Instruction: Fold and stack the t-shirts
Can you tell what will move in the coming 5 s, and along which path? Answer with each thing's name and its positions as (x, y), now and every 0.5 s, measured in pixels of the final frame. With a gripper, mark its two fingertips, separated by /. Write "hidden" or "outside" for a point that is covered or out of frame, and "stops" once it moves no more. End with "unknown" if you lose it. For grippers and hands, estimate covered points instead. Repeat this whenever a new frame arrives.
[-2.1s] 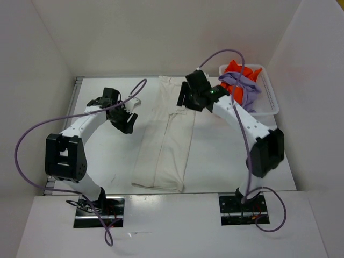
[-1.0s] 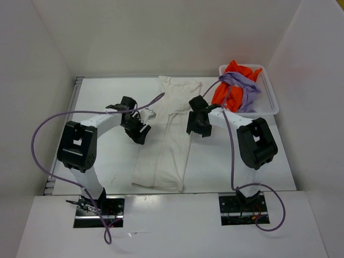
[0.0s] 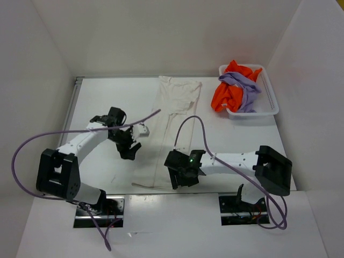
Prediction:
white t-shirt: (168, 135) (168, 135) (168, 135) (168, 135) (168, 135) (168, 135) (168, 135) (168, 135) (168, 135) (171, 122) (172, 117)
robot's left gripper: (131, 148)/(134, 159) (132, 154)/(129, 171) (121, 126)/(124, 146) (129, 156)/(126, 175) (141, 180)/(133, 187) (137, 179)/(128, 183) (137, 180)/(130, 183) (137, 177)/(137, 177) (139, 176)/(139, 176) (146, 152)/(146, 152) (148, 123)/(148, 123)
robot's right gripper: (175, 188)/(187, 185) (175, 189)/(187, 186) (175, 186)/(188, 183) (177, 184)/(190, 183) (179, 184)/(191, 183) (179, 182)/(191, 181) (177, 182)/(190, 181) (178, 185)/(189, 183) (181, 187)/(181, 187) (178, 159)/(178, 159) (186, 129)/(186, 129)

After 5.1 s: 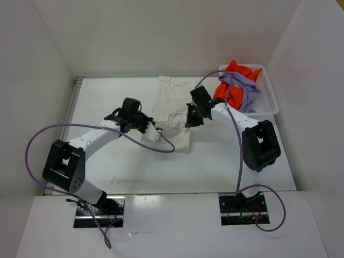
white t-shirt: (171, 116) (172, 114) (172, 114) (172, 114) (172, 114) (171, 115) (170, 116) (169, 117) (167, 125) (166, 132) (164, 140)
robot's left gripper: (150, 119)/(150, 119) (155, 108)/(155, 108) (155, 97)/(152, 109) (142, 112)/(136, 124) (145, 131)/(137, 141) (147, 134)/(143, 138) (147, 136)/(147, 136) (148, 146)/(148, 146) (149, 170)/(149, 170) (146, 173)/(146, 173) (139, 147)/(139, 147)
robot's right gripper: (186, 126)/(186, 126) (190, 118)/(190, 118) (187, 111)/(196, 113) (187, 124)/(199, 126) (185, 139)/(197, 142) (182, 142)/(194, 145) (181, 146)/(189, 148) (186, 151)/(186, 151) (190, 174)/(190, 174) (190, 172)/(190, 172) (185, 149)/(185, 149)

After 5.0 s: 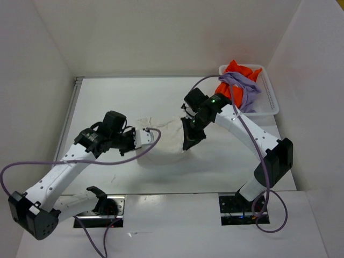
white t-shirt: (164, 140) (163, 137) (162, 129) (163, 125) (162, 124) (162, 124) (162, 124) (163, 124) (162, 123) (149, 119) (116, 105)
robot's left gripper: (139, 147)/(139, 147) (137, 123)/(137, 123) (138, 111)/(138, 111) (138, 108)/(138, 108) (121, 100)/(134, 109) (121, 116)/(133, 123) (121, 119)/(131, 119) (132, 128)/(145, 128) (146, 126)/(151, 127) (134, 117)/(134, 117) (99, 102)/(99, 102)
robot's right gripper: (185, 149)/(185, 149) (180, 123)/(180, 123) (177, 109)/(177, 109) (174, 101)/(175, 102) (177, 89)/(184, 91) (167, 76)/(183, 76) (175, 111)/(193, 110) (180, 107)/(198, 109) (183, 108)/(200, 109) (184, 104)/(202, 106) (178, 99)/(196, 99)

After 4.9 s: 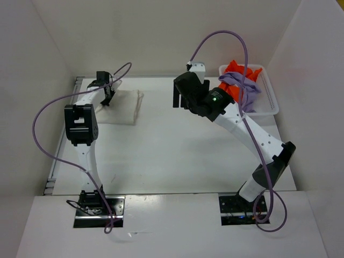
white t-shirt: (119, 107) (97, 95) (87, 89) (87, 89) (86, 89) (87, 89) (94, 89) (99, 89) stops
robot's left gripper: (103, 104)/(103, 104) (75, 84)/(75, 84) (70, 82)/(85, 88) (89, 82)/(103, 87) (96, 92)/(109, 96) (102, 94)/(102, 94) (112, 94)/(113, 94) (105, 84)/(119, 88) (66, 78)/(82, 79) (67, 89)/(82, 91) (61, 82)/(78, 83)
robot's right gripper: (179, 99)/(197, 99) (172, 96)/(189, 95) (167, 95)/(184, 93) (168, 96)/(185, 93) (173, 103)/(189, 99) (175, 102)/(192, 98) (176, 102)/(193, 98) (178, 104)/(194, 100) (177, 102)/(194, 98) (179, 101)/(196, 97) (218, 82)/(237, 85)

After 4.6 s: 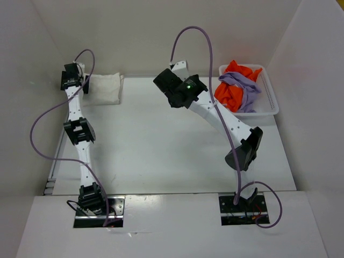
robot's left gripper: (66, 89)/(82, 91) (58, 73)/(76, 74) (125, 56)/(138, 65) (143, 114)/(155, 120) (142, 111)/(154, 119) stops
robot's right gripper: (182, 99)/(199, 95) (226, 83)/(244, 86) (231, 96)/(247, 101) (232, 92)/(246, 97) (244, 87)/(254, 95) (241, 89)/(249, 94) (244, 92)/(249, 95) (247, 92)/(255, 99) (249, 96)/(256, 102) (246, 101)/(251, 106) (246, 107)/(247, 108)

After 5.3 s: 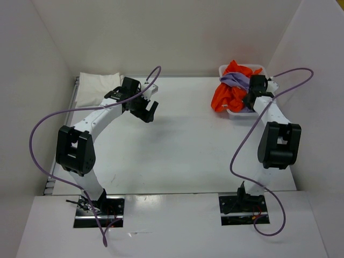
purple t-shirt: (243, 91) (248, 93) (264, 78) (197, 100) (157, 110) (152, 110) stops
orange t-shirt: (234, 88) (226, 93) (228, 94) (231, 93) stops
robot's left gripper: (141, 111)/(153, 120) (140, 111)/(152, 120) (133, 102)/(147, 110) (87, 83)/(107, 87) (87, 89)/(105, 92) (109, 112)/(124, 121) (105, 113)/(120, 116) (104, 112)/(119, 113) (105, 108)/(118, 107) (114, 111)/(114, 111) (108, 96)/(108, 96)
robot's right gripper: (249, 104)/(249, 104) (271, 80)/(271, 80) (299, 35)/(299, 35) (169, 29)/(169, 29) (180, 63)/(197, 64) (183, 102)/(196, 101) (160, 114)/(173, 111) (172, 114)/(175, 113) (172, 114)/(179, 112) (170, 116)/(182, 113) (177, 115)/(177, 115)

